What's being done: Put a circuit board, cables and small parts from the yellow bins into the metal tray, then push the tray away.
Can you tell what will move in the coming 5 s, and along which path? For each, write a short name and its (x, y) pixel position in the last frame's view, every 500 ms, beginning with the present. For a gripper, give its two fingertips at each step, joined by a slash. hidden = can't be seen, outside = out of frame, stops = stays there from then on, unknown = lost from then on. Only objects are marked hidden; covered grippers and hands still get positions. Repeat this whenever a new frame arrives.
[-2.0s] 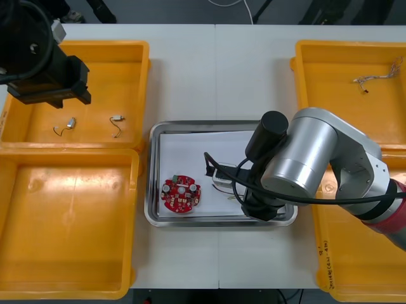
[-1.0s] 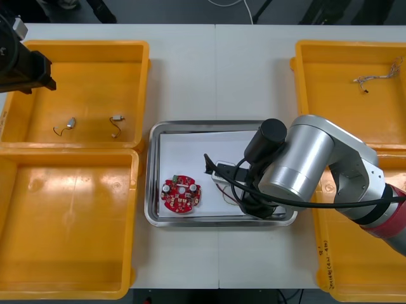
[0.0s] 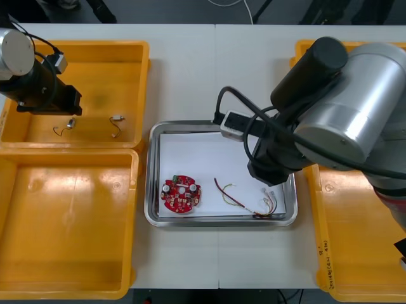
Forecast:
small silver part with wire: (66, 126) (66, 126) (66, 126) (67, 126) (68, 127) (60, 123) (48, 117) (57, 114) (112, 122) (151, 134) hidden
robot's left gripper: (79, 113)/(60, 113) (79, 125)/(60, 126) (82, 125)/(64, 125) (83, 125)/(65, 125) (76, 125)/(73, 125) (76, 126)/(72, 126) (62, 117)/(58, 117) (65, 115)/(61, 114) (124, 120)/(119, 120) (165, 137)/(161, 137) (178, 149)/(174, 149)
robot's right gripper: (254, 169)/(262, 148) (275, 133)/(290, 117) (336, 102)/(356, 94) (369, 80)/(392, 78) (385, 87)/outside (396, 97)/outside (382, 86)/(404, 90) (374, 75)/(394, 80) (373, 71)/(392, 74) (363, 75)/(382, 76) (360, 77)/(380, 77)

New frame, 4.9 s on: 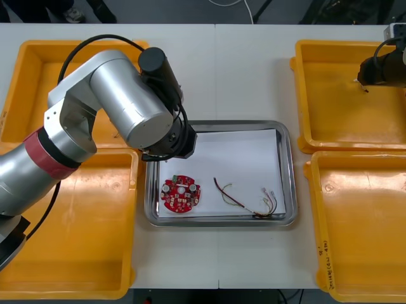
grey twisted cable: (379, 75) (379, 75) (379, 75) (379, 75) (379, 75) (377, 75) (371, 78) (366, 87) (361, 97) (360, 104) (360, 107)
robot's left gripper: (178, 148)/(174, 148) (177, 152)/(173, 152) (182, 152)/(169, 151) (188, 150)/(170, 149) (182, 134)/(161, 132) (158, 107)/(136, 108) (128, 91)/(106, 95) (118, 90)/(97, 93) (116, 90)/(96, 95) (119, 99)/(101, 101) (124, 110)/(105, 113)
robot's right gripper: (360, 77)/(379, 77) (361, 86)/(380, 87) (358, 85)/(377, 86) (357, 82)/(375, 84) (358, 89)/(372, 90) (365, 88)/(365, 88) (354, 87)/(355, 87) (354, 94)/(354, 94) (358, 109)/(358, 109) (360, 121)/(361, 121) (352, 122)/(369, 122)

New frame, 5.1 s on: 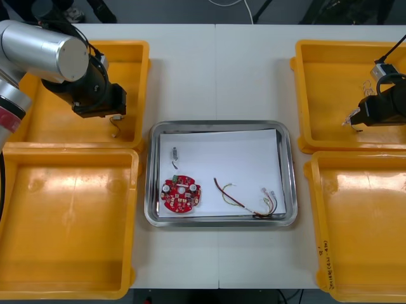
small silver part with wire: (117, 124) (117, 124) (117, 124) (117, 124) (121, 122) (123, 122) (114, 119) (104, 115) (102, 113) (127, 118) (164, 132)
grey twisted cable: (360, 108) (360, 108) (360, 108) (360, 108) (360, 108) (360, 108) (360, 108) (360, 109) (364, 103) (372, 88) (356, 80)
robot's left gripper: (124, 112)/(105, 115) (127, 117)/(110, 119) (127, 120)/(110, 122) (126, 118)/(109, 120) (122, 118)/(114, 119) (124, 118)/(117, 119) (115, 118)/(108, 120) (106, 111)/(98, 112) (99, 107)/(89, 106) (128, 109)/(118, 109) (169, 126)/(159, 126)
robot's right gripper: (352, 122)/(369, 122) (357, 109)/(376, 112) (368, 97)/(388, 105) (369, 82)/(386, 93) (367, 90)/(381, 103) (355, 95)/(368, 108) (356, 103)/(368, 117) (362, 108)/(362, 109) (365, 102)/(365, 102) (380, 79)/(380, 80) (361, 69)/(362, 69)

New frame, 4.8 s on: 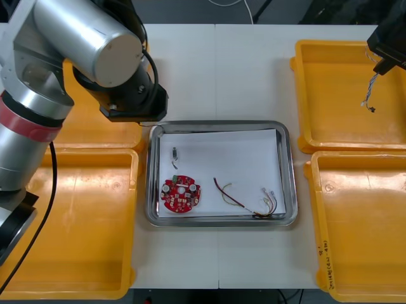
small silver part with wire: (152, 125) (182, 142) (185, 150) (184, 154) stops
grey twisted cable: (374, 79) (330, 81) (309, 91) (307, 94) (302, 99) (284, 112) (265, 124) (253, 137) (245, 151) stops
robot's left gripper: (153, 118)/(143, 118) (180, 133)/(171, 133) (183, 143)/(175, 143) (188, 145)/(170, 145) (190, 145)/(170, 146) (179, 126)/(157, 128) (137, 104)/(115, 107) (101, 94)/(78, 96) (82, 92)/(59, 92) (68, 113)/(45, 112) (57, 129)/(34, 129)
robot's right gripper: (377, 71)/(378, 71) (332, 76)/(332, 76) (312, 84)/(313, 84) (309, 91)/(310, 91) (305, 96)/(306, 96) (291, 106)/(292, 106) (263, 121)/(263, 120) (253, 139)/(253, 139) (241, 150)/(242, 149) (235, 158)/(241, 141) (242, 163)/(248, 145)

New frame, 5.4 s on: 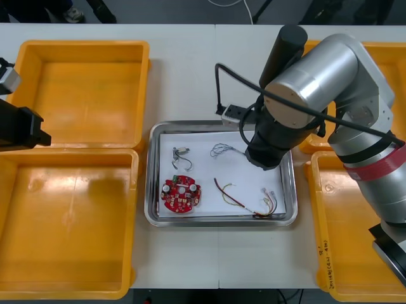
robot's left gripper: (49, 142)/(25, 144) (47, 155)/(22, 159) (48, 160)/(24, 163) (46, 162)/(21, 165) stops
robot's right gripper: (255, 162)/(263, 145) (261, 120)/(279, 109) (309, 108)/(331, 104) (376, 120)/(400, 122) (380, 125)/(404, 127) (347, 139)/(371, 136) (270, 158)/(290, 147) (241, 186)/(253, 167) (229, 213)/(231, 189) (215, 225)/(217, 202) (217, 238)/(217, 215)

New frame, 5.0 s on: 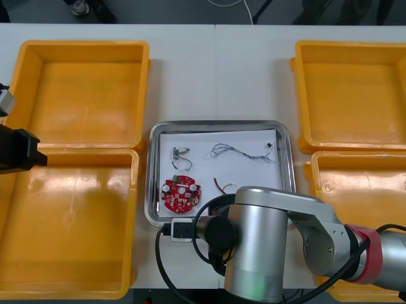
red and yellow cable harness: (246, 200) (246, 200) (246, 201) (245, 198) (243, 194) (243, 185) (244, 172) (247, 157) (245, 143) (234, 130) (231, 125)
small silver part with wire: (175, 157) (175, 157) (175, 158) (174, 156) (172, 153) (171, 145) (174, 132) (179, 117) (179, 102) (171, 88) (167, 85)
small silver part with wire: (183, 157) (183, 157) (183, 158) (183, 156) (183, 153) (182, 146) (185, 133) (190, 118) (189, 103) (181, 90) (178, 87)
grey twisted cable: (244, 153) (244, 153) (244, 153) (242, 151) (239, 148) (239, 140) (241, 127) (244, 114) (243, 101) (234, 89) (230, 85)
metal tray with white paper liner: (221, 173) (221, 173) (221, 173) (219, 171) (218, 167) (218, 159) (220, 145) (223, 130) (221, 115) (213, 102) (209, 98)
round red circuit board: (181, 194) (181, 194) (181, 194) (180, 193) (178, 190) (178, 181) (181, 167) (184, 150) (183, 134) (174, 120) (171, 117)
robot's right gripper: (217, 238)/(217, 215) (223, 238)/(223, 216) (223, 233)/(223, 215) (221, 226)/(221, 220) (220, 219)/(220, 213) (218, 207)/(218, 202) (222, 193)/(222, 188) (225, 174)/(226, 170) (222, 159)/(222, 155) (209, 143)/(210, 139) (206, 139)/(207, 135)

